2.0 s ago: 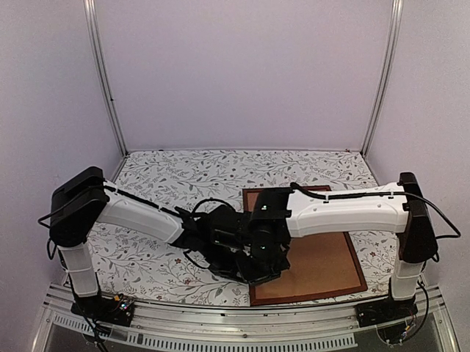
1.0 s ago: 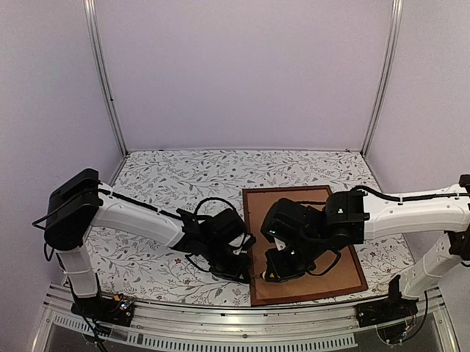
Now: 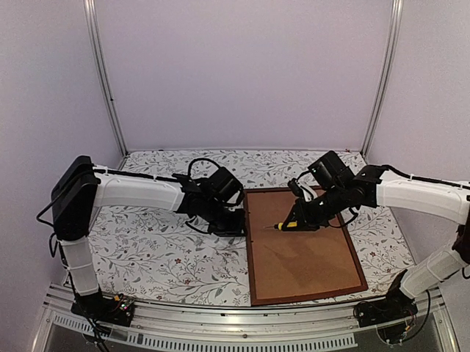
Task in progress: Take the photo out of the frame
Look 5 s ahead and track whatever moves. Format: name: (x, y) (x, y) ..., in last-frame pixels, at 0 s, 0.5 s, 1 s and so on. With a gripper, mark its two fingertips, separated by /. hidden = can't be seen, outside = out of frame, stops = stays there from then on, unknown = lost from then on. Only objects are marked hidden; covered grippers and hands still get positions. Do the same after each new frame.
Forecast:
wooden picture frame: (298, 243) (298, 243) (299, 243) (306, 246) (310, 248) stops
yellow and black screwdriver: (284, 226) (284, 227) (284, 233) (288, 238) (290, 240) (290, 241) stops
robot's left gripper: (241, 234)/(246, 234) (244, 233)/(250, 233) (247, 236)/(253, 236) (254, 241)/(259, 241) (257, 243)/(262, 244) (261, 242)/(266, 242) (260, 241)/(266, 242) (259, 238)/(266, 238) (259, 245)/(265, 245) stops
robot's right gripper: (284, 228)/(288, 228) (283, 228)/(287, 229) (285, 237)/(288, 237) (289, 240)/(292, 241) (289, 241)/(293, 242) (292, 242)/(296, 243) (292, 245)/(295, 245) (291, 245)/(294, 246) (292, 244)/(295, 245) stops

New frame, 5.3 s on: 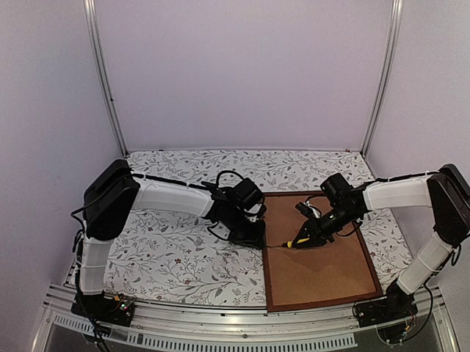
yellow and black screwdriver: (292, 243) (291, 242) (290, 241) (285, 240) (279, 239) (276, 239) (273, 240) (275, 239) (277, 229) (292, 221) (305, 211)
robot's left gripper: (262, 247)/(263, 247) (262, 248)/(263, 248) (262, 248)/(263, 248) (262, 248)/(262, 248) (263, 248)/(263, 248) (262, 248)/(262, 248) (262, 248)/(262, 248) (262, 248)/(262, 248) (263, 249)/(263, 249) (257, 250)/(259, 250) (261, 230)/(272, 230)
robot's right gripper: (294, 246)/(296, 247) (293, 245)/(295, 247) (290, 244)/(293, 246) (284, 243)/(288, 244) (275, 245)/(280, 245) (268, 245)/(274, 245) (265, 246)/(271, 245) (268, 247)/(274, 246) (271, 236)/(276, 236) (289, 224)/(294, 225) (303, 214)/(308, 215)

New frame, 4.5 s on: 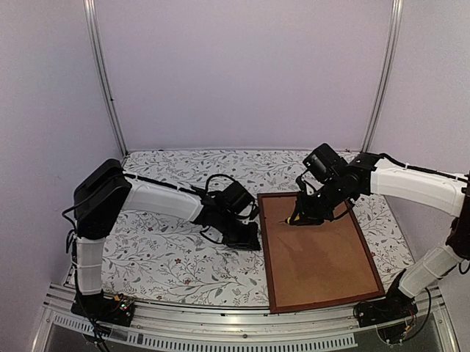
wooden picture frame: (314, 248) (314, 248) (308, 249) (303, 251) (292, 254) (278, 259) (274, 263) stops
yellow and black screwdriver: (293, 220) (306, 211) (302, 211) (297, 212) (290, 213) (279, 216) (268, 218) (260, 219) (253, 225) (251, 227) (248, 225)
robot's left gripper: (256, 248)/(260, 248) (261, 229)/(272, 230) (260, 235)/(269, 237) (250, 236)/(256, 238) (239, 239)/(245, 240) (224, 241)/(229, 242) (221, 244)/(225, 245) (216, 247)/(224, 248) (213, 231)/(219, 231) (216, 229)/(221, 228) (218, 227)/(220, 226)
robot's right gripper: (292, 222)/(296, 223) (305, 213)/(309, 214) (307, 212)/(311, 213) (303, 212)/(307, 213) (289, 218)/(292, 219) (279, 219)/(282, 220) (267, 221)/(271, 222) (259, 222)/(263, 223) (252, 226)/(256, 228) stops

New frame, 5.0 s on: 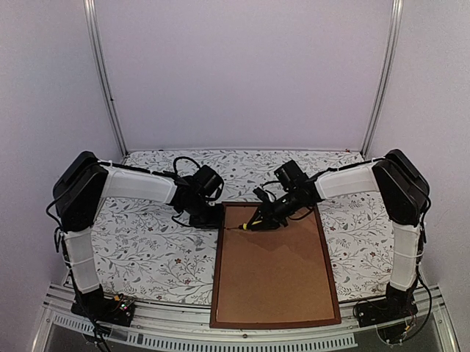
wooden picture frame: (274, 264) (273, 264) (272, 263) (271, 263) (270, 263) (270, 263) (270, 262) (269, 261) (268, 260) stops
yellow and black screwdriver: (248, 225) (247, 224) (245, 223) (243, 222) (239, 220) (234, 218) (231, 216) (228, 215) (226, 214) (225, 215) (224, 219)
robot's left gripper: (218, 226)/(220, 226) (219, 226)/(220, 226) (218, 226)/(219, 226) (219, 226)/(219, 226) (219, 226)/(219, 226) (220, 226)/(220, 226) (220, 227)/(220, 227) (218, 227)/(218, 227) (215, 225)/(215, 225) (214, 225)/(214, 225) (209, 227)/(209, 227)
robot's right gripper: (249, 227)/(252, 229) (247, 226)/(250, 227) (245, 225)/(248, 227) (243, 224)/(246, 226) (236, 222)/(240, 223) (230, 220)/(235, 222) (225, 220)/(230, 221) (222, 219)/(227, 221) (218, 218)/(223, 220) (218, 218)/(223, 220) (218, 224)/(223, 225)

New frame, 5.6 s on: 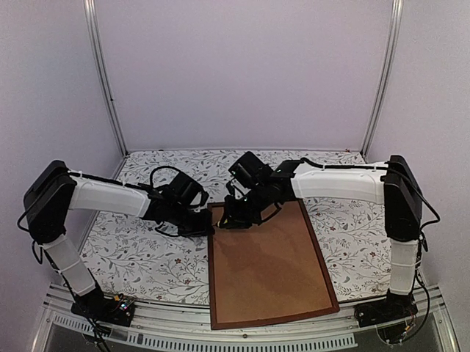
yellow and black screwdriver: (223, 222) (234, 219) (253, 218) (259, 217) (256, 219) (265, 217) (275, 215) (278, 214) (281, 215) stops
robot's left gripper: (213, 233)/(213, 233) (214, 218)/(214, 218) (213, 206)/(218, 205) (215, 196)/(225, 199) (208, 197)/(219, 201) (217, 197)/(226, 203) (219, 200)/(227, 205) (222, 201)/(227, 206) (221, 201)/(226, 205) (208, 200)/(209, 200) (194, 198)/(200, 201)
robot's right gripper: (221, 226)/(226, 227) (233, 222)/(238, 223) (252, 222)/(256, 222) (258, 219)/(262, 220) (253, 221)/(258, 222) (265, 218)/(270, 219) (274, 217)/(279, 218) (277, 217)/(281, 218) (279, 217)/(283, 218) stops

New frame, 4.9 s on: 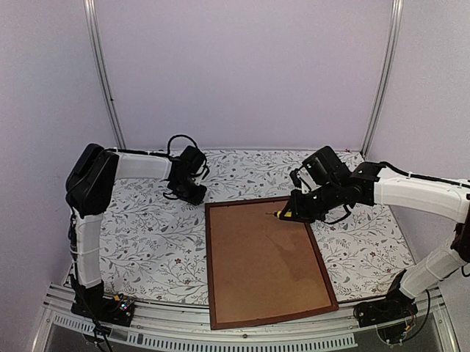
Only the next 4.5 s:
wooden picture frame: (264, 260) (264, 260) (264, 260) (264, 260) (277, 241) (275, 219) (291, 237) (293, 243) (293, 243) (297, 243)
yellow and black screwdriver: (283, 214) (288, 206) (292, 200) (293, 198) (292, 196) (292, 196) (285, 217) (273, 234) (268, 242) (270, 254)
robot's left gripper: (194, 199)/(199, 201) (208, 193)/(217, 199) (216, 200)/(225, 207) (219, 202)/(225, 207) (213, 201)/(217, 204) (201, 220)/(206, 221) (222, 261)/(227, 261) (211, 267)/(222, 268) (210, 266)/(215, 267) (224, 276)/(229, 277)
robot's right gripper: (282, 217)/(286, 218) (285, 211)/(289, 212) (290, 202)/(295, 203) (291, 200)/(295, 201) (291, 198)/(295, 199) (290, 199)/(294, 200) (284, 219)/(288, 219) (272, 237)/(277, 237) (266, 245)/(271, 245) (269, 257)/(273, 257)

